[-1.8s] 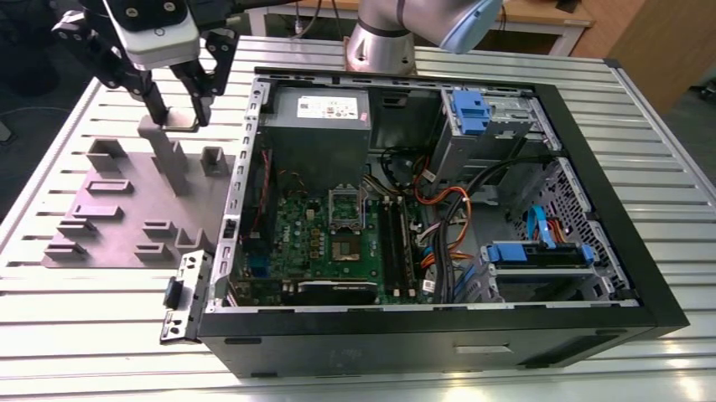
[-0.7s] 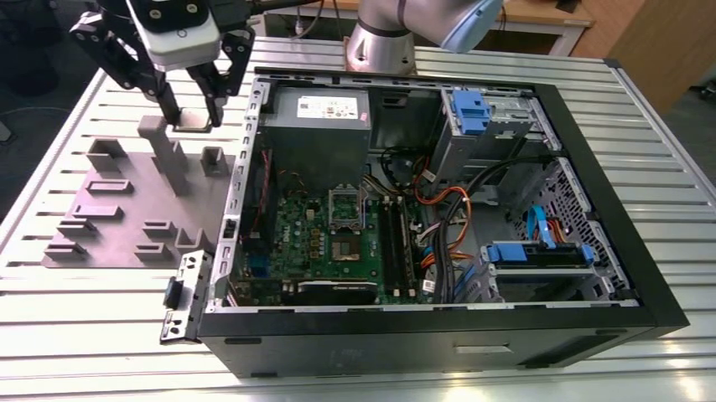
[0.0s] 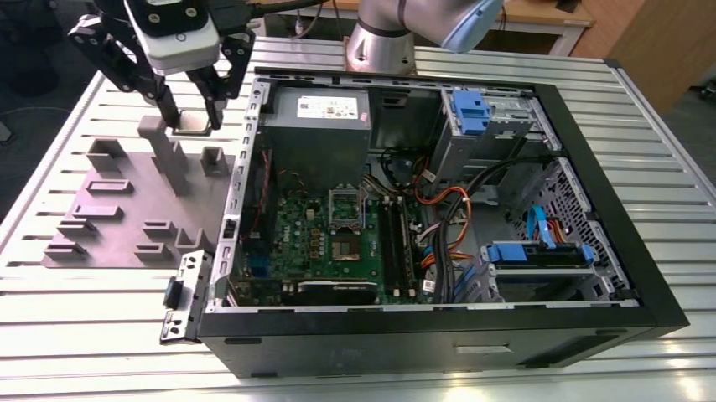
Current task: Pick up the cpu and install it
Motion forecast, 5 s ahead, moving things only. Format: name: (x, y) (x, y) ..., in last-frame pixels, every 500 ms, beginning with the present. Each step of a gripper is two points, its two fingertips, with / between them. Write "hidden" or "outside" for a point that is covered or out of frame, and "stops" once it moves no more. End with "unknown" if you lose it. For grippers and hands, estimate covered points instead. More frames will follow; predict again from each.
silver square CPU chip: (192, 123) (202, 123) (208, 123) (209, 123) (210, 124) (211, 124) (214, 124) (216, 124) (217, 124) stops
gripper: (218, 130)/(180, 128) (226, 130)/(188, 128) (234, 130)/(196, 128) (234, 130)/(196, 128) (236, 130)/(198, 128) (236, 130)/(199, 128) (238, 130)/(201, 128) (241, 130)/(203, 128) stops

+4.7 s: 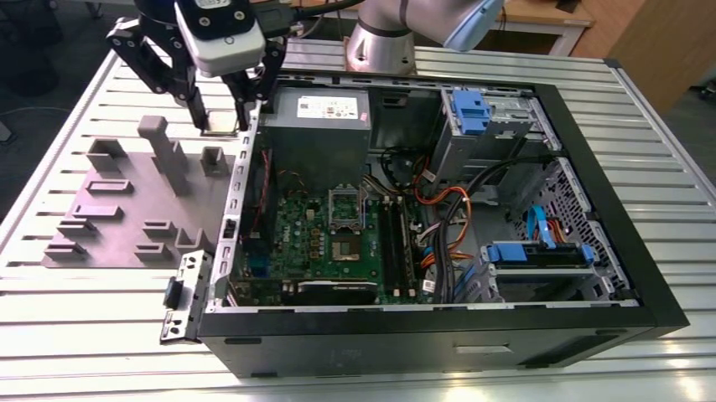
silver square CPU chip: (220, 124) (223, 124) (226, 124) (228, 124) (230, 124) (232, 124) (233, 124) stops
gripper: (245, 130)/(207, 128) (246, 130)/(209, 129) (249, 130)/(212, 129) (253, 130)/(216, 129) (255, 130)/(218, 129) (257, 130)/(219, 129) stops

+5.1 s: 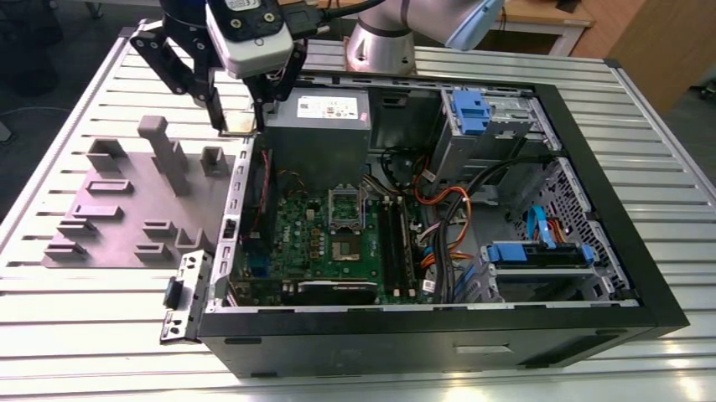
silver square CPU chip: (238, 124) (244, 124) (249, 124) (254, 125) (260, 125) (263, 125) (265, 125) (266, 125) (268, 125) (272, 125) (278, 125)
gripper: (262, 130)/(225, 129) (264, 130)/(226, 129) (270, 130)/(233, 129) (278, 130)/(241, 129) (284, 130)/(246, 129) (286, 130)/(249, 129) (287, 131)/(250, 129) (290, 130)/(253, 129) (291, 130)/(254, 129) (295, 130)/(258, 129) (302, 131)/(265, 129)

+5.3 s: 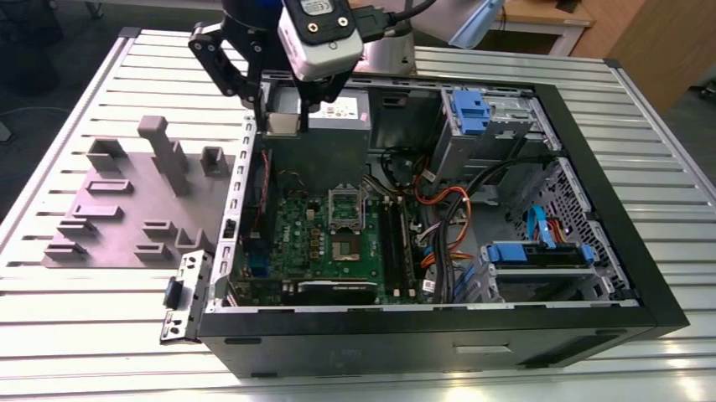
silver square CPU chip: (282, 125) (289, 125) (293, 125) (296, 125) (298, 125) (300, 126) (301, 126) (303, 126) (304, 126) (307, 126) (314, 126)
gripper: (306, 131)/(269, 129) (312, 131)/(275, 129) (315, 131)/(279, 129) (318, 131)/(281, 129) (320, 131)/(284, 129) (321, 131)/(285, 129) (323, 131)/(286, 129) (324, 131)/(287, 129) stops

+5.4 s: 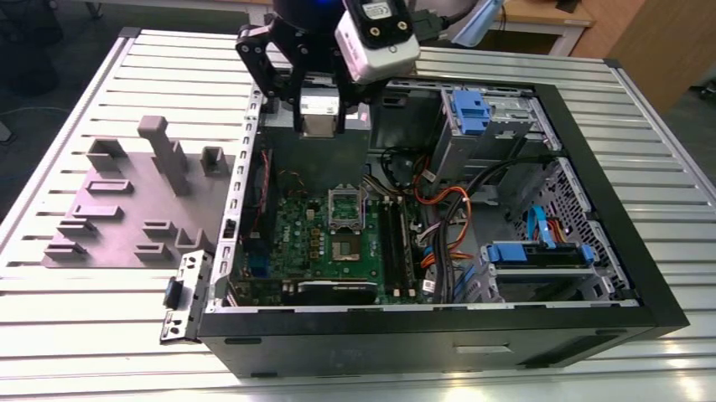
silver square CPU chip: (319, 126) (325, 130) (334, 133) (345, 136) (345, 136) (345, 138) (345, 142) (344, 147) (344, 152) stops
gripper: (340, 131)/(304, 130) (347, 135)/(311, 134) (362, 140)/(326, 139) (364, 141)/(328, 139) (364, 141)/(328, 139) (364, 142)/(328, 140) (364, 147)/(328, 145) (364, 153)/(328, 151) (364, 158)/(329, 156) stops

